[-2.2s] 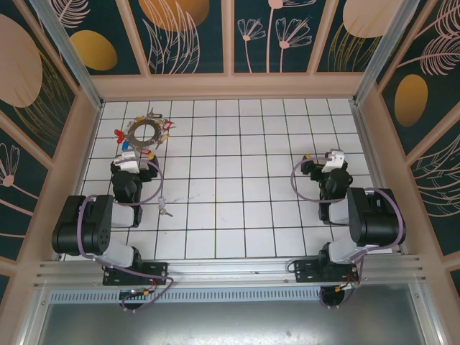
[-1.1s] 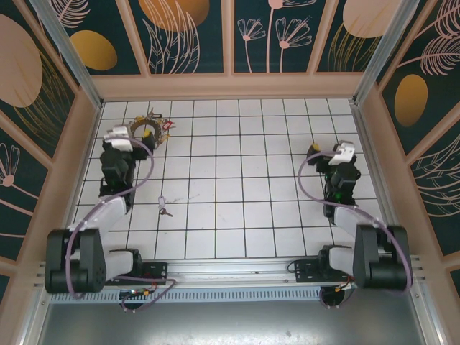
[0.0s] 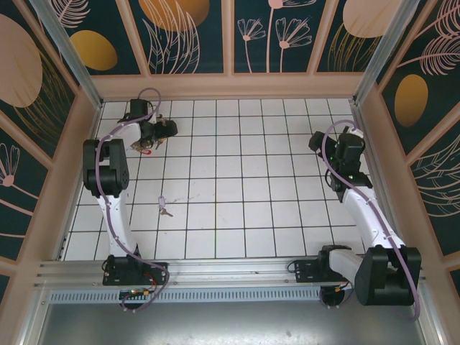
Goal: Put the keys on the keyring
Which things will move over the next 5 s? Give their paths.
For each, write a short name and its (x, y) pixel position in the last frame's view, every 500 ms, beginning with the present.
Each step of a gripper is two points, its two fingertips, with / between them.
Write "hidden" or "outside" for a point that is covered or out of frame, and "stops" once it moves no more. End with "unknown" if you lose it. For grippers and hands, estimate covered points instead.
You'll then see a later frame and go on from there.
large metal keyring with tagged keys: (144, 133) (153, 140) (192, 161) (241, 186) (246, 189) stops
key with pale lilac tag: (164, 206) (164, 206) (164, 206) (164, 206) (164, 206) (164, 206) (167, 210) (170, 213) (170, 214) (169, 216) (183, 223)
robot's left gripper: (153, 136)/(173, 131) (160, 139)/(177, 133) (200, 160)/(215, 152) (242, 157)/(259, 154) (179, 166)/(203, 161) (153, 195)/(178, 187) (155, 201)/(176, 191) (179, 206)/(198, 199) (192, 203)/(212, 195) (161, 213)/(179, 201) (185, 211)/(200, 202)
robot's right gripper: (319, 136)/(340, 149) (315, 134)/(337, 147) (308, 137)/(328, 150) (304, 147)/(324, 160) (252, 181)/(271, 182) (239, 192)/(254, 190) (256, 187)/(267, 188) (259, 193)/(269, 194) (251, 197)/(259, 197) (248, 193)/(256, 193) (255, 183)/(263, 184)

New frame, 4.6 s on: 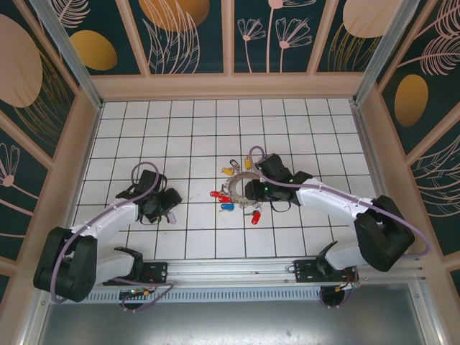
key with pale lilac tag: (169, 216) (187, 224) (190, 227) stops
robot's left gripper: (162, 213)/(178, 201) (195, 215)/(209, 206) (202, 193)/(216, 183) (180, 187)/(197, 178) (179, 190)/(197, 183) (182, 185)/(199, 183) (182, 183)/(200, 182) (183, 181)/(200, 180) (194, 168)/(209, 178) (225, 168)/(232, 189) (236, 174)/(238, 189)
robot's right gripper: (248, 192)/(257, 192) (255, 181)/(262, 182) (238, 192)/(245, 193) (243, 198)/(245, 199) (249, 198)/(249, 198) (243, 201)/(247, 202) (245, 204)/(247, 205) (248, 203)/(248, 203) (247, 191)/(247, 191) (255, 179)/(255, 179) (255, 183)/(255, 183)

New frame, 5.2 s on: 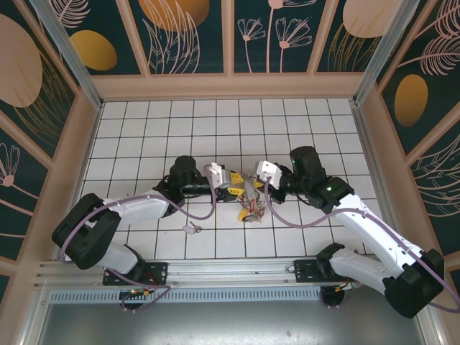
robot's left gripper: (243, 181)/(244, 190) (246, 177)/(248, 190) (245, 176)/(246, 190) (250, 178)/(251, 190) (251, 183)/(251, 187) (252, 183)/(252, 183) (251, 182)/(251, 183) (252, 189)/(252, 190) stops
robot's right gripper: (255, 183)/(255, 183) (255, 186)/(255, 186) (255, 188)/(255, 188) (254, 188)/(254, 188) (253, 185)/(253, 185) (255, 184)/(256, 183) (259, 186)/(261, 180) (264, 189)/(266, 180) (263, 197)/(265, 186) (261, 193)/(262, 186) (261, 188)/(261, 188)

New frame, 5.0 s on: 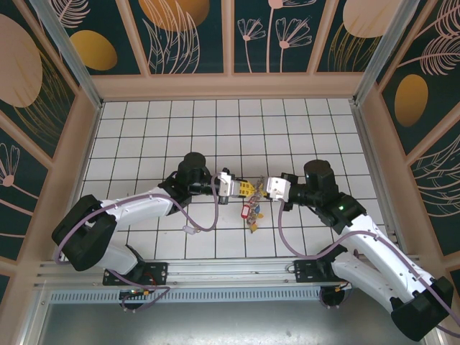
large metal keyring with tagged keys: (254, 203) (255, 200) (253, 196) stops
robot's left gripper: (254, 190)/(254, 191) (251, 184)/(250, 195) (253, 180)/(252, 187) (253, 179)/(253, 185) (254, 182)/(254, 183) (252, 182)/(252, 182) (252, 182)/(252, 182) (252, 181)/(252, 182) (250, 178)/(250, 184) (252, 178)/(252, 181) (252, 179)/(252, 186)
robot's right gripper: (261, 188)/(261, 188) (262, 188)/(262, 188) (258, 183)/(258, 183) (255, 183)/(255, 183) (257, 184)/(257, 183) (259, 185)/(260, 179) (257, 184)/(258, 179) (256, 183)/(257, 182) stops

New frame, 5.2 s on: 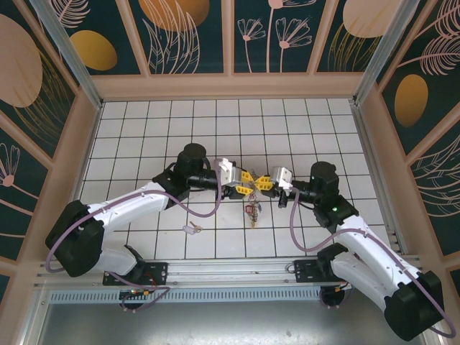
large metal keyring with tagged keys: (252, 197) (252, 195) (250, 195) (247, 191) (247, 192) (247, 192) (248, 194) (248, 196) (249, 197) (242, 200) (233, 200)
robot's left gripper: (253, 182)/(252, 191) (254, 184)/(254, 185) (249, 181)/(249, 181) (249, 179)/(249, 180) (249, 180)/(249, 180) (249, 179)/(249, 180) (249, 178)/(248, 185) (250, 176)/(250, 185) (251, 181)/(251, 182) (246, 176)/(246, 177) (226, 158)/(231, 165)
robot's right gripper: (255, 183)/(255, 183) (256, 184)/(256, 184) (260, 184)/(262, 175) (254, 184)/(254, 179) (253, 180)/(253, 177) (252, 180)/(252, 179) (254, 182)/(254, 182) (255, 182)/(255, 182) (255, 184)/(256, 184) (257, 177)/(259, 170) (251, 187)/(254, 179)

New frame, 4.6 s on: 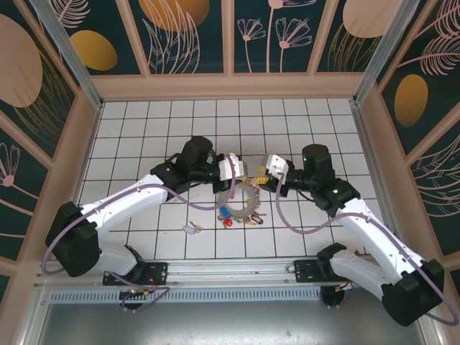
large metal keyring with tagged keys: (240, 201) (232, 199) (230, 199) (230, 199) (229, 199) (228, 199) (231, 199) (240, 200) (249, 202) (255, 203) (255, 203)
robot's left gripper: (245, 176)/(246, 176) (210, 150)/(217, 156) (170, 159)/(181, 154) (166, 169)/(176, 163) (168, 172)/(178, 166) (168, 171)/(178, 166) (171, 170)/(180, 166) (191, 175)/(199, 174) (216, 172)/(221, 180) (221, 164)/(228, 172) (191, 153)/(202, 154)
robot's right gripper: (256, 178)/(258, 172) (244, 189)/(247, 181) (214, 173)/(218, 169) (212, 188)/(216, 185) (212, 188)/(215, 186) (209, 191)/(213, 188) (213, 190)/(213, 190) (227, 190)/(227, 190) (246, 181)/(246, 181) (250, 174)/(254, 171) (266, 155)/(284, 151)

